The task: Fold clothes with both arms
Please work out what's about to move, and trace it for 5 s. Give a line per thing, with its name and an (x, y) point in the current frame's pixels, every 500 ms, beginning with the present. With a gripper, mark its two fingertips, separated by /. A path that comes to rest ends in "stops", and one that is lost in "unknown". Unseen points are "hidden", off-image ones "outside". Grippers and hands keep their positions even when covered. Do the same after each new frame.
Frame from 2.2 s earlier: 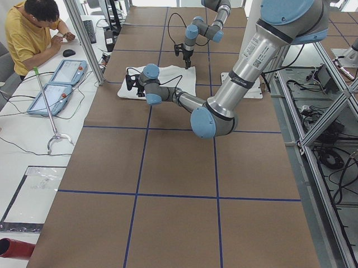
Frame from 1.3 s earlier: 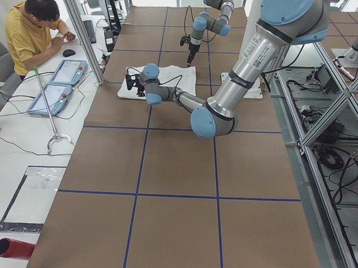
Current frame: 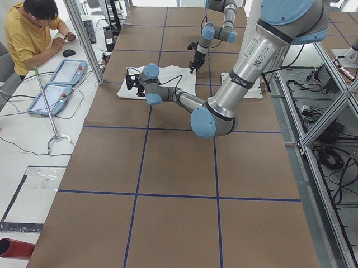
white cloth garment: (159, 83) (159, 83) (160, 82) (166, 81) (170, 80) (171, 80) (173, 79) (175, 79) stops
robot's left gripper: (138, 94)/(137, 86) (138, 95)/(137, 87) (139, 92)/(137, 84) (142, 88)/(141, 79) (161, 84)/(159, 75) (192, 90)/(188, 81) (208, 95)/(203, 87) (211, 97)/(206, 89) (210, 96)/(208, 94) (209, 91)/(209, 91) (213, 81)/(212, 81)
robot's right gripper: (191, 74)/(196, 72) (192, 73)/(193, 73) (192, 71)/(192, 70) (197, 68)/(197, 67) (205, 66)/(206, 66) (207, 64)/(208, 64) (207, 64)/(208, 64) (208, 64)/(208, 64) (208, 64)/(208, 64) (208, 63)/(208, 63) (213, 62)/(213, 62)

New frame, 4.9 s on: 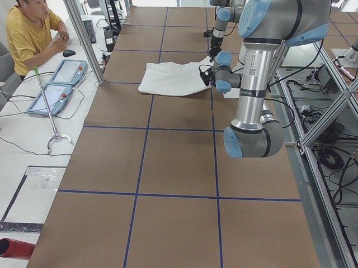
white cloth garment: (177, 78) (175, 78) (174, 78) (172, 79) (171, 79) stops
robot's left gripper: (212, 83)/(212, 83) (216, 74)/(216, 74) (205, 67)/(205, 67) (174, 74)/(174, 73) (157, 84)/(157, 84) (140, 94)/(138, 85) (132, 100)/(132, 90) (119, 120)/(123, 111) (105, 134)/(113, 125) (110, 143)/(118, 132) (113, 147)/(124, 132)
robot's right gripper: (212, 63)/(212, 63) (215, 57)/(215, 57) (202, 51)/(202, 51) (178, 52)/(178, 52) (162, 59)/(163, 58) (145, 53)/(149, 50) (143, 38)/(147, 34) (147, 18)/(150, 14) (154, 7)/(154, 2) (156, 4)/outside (157, 4)/outside

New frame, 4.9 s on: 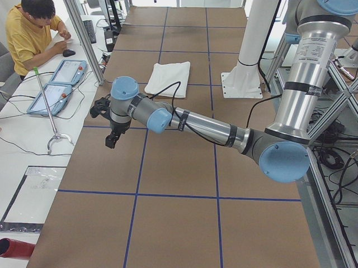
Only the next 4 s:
robot's left gripper: (113, 147)/(123, 133) (118, 156)/(128, 140) (123, 178)/(133, 160) (131, 193)/(139, 173) (130, 189)/(138, 169) (131, 185)/(139, 165) (132, 185)/(140, 166) (131, 184)/(140, 165) (130, 182)/(139, 163)
robot's right gripper: (157, 4)/outside (162, 7)/(162, 2) (165, 9)/(165, 4) (168, 10)/(168, 6) stops

